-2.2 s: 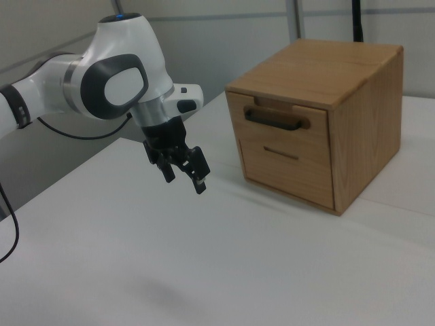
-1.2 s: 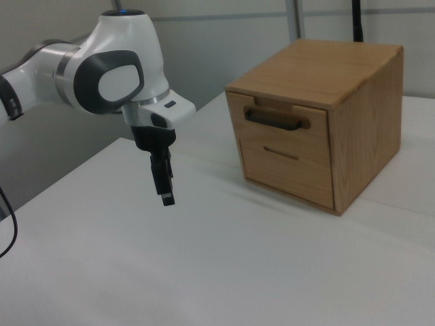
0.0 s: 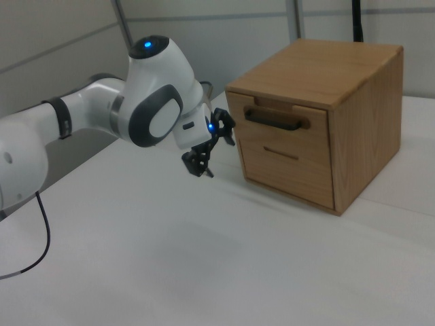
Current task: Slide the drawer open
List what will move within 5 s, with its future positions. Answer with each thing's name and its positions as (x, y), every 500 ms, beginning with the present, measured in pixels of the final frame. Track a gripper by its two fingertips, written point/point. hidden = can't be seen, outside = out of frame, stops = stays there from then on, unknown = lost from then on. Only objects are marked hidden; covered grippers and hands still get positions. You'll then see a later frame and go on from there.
wooden drawer with black handle: (282, 130) (282, 130) (282, 130) (282, 130) (282, 130) (278, 133) (275, 136) (271, 139) (266, 144) (262, 148) (255, 154)
gripper: (212, 175)/(232, 146) (248, 149)/(259, 115) (263, 145)/(269, 110) (269, 130)/(271, 108) (273, 127)/(274, 120) (272, 127)/(273, 121) (265, 133)/(265, 126) (253, 142)/(254, 135) (243, 151)/(244, 145) (233, 160)/(235, 154) (219, 176)/(222, 170)

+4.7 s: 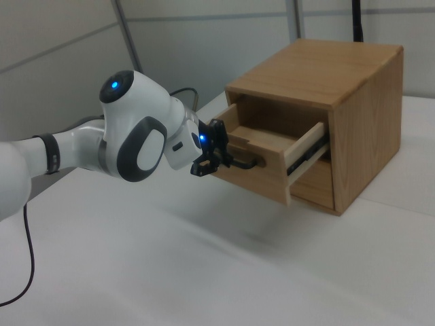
wooden drawer with black handle: (260, 150) (253, 156) (248, 160) stops
gripper: (228, 165)/(230, 159) (214, 180)/(217, 174) (201, 182)/(205, 177) (183, 182)/(186, 179) (164, 203)/(178, 184) (165, 206)/(166, 182) (171, 204)/(161, 185) (175, 204)/(156, 189) (176, 206)/(156, 192) (175, 207)/(151, 190) (175, 207)/(151, 190)

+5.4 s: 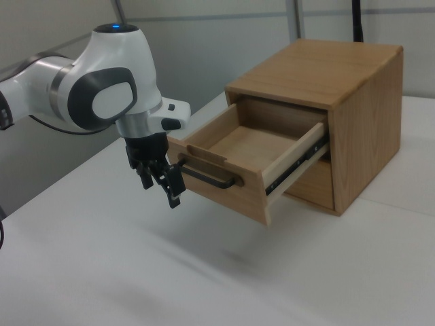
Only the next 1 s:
gripper: (175, 205)/(151, 189) (190, 206)/(164, 189) (191, 208)/(165, 190)

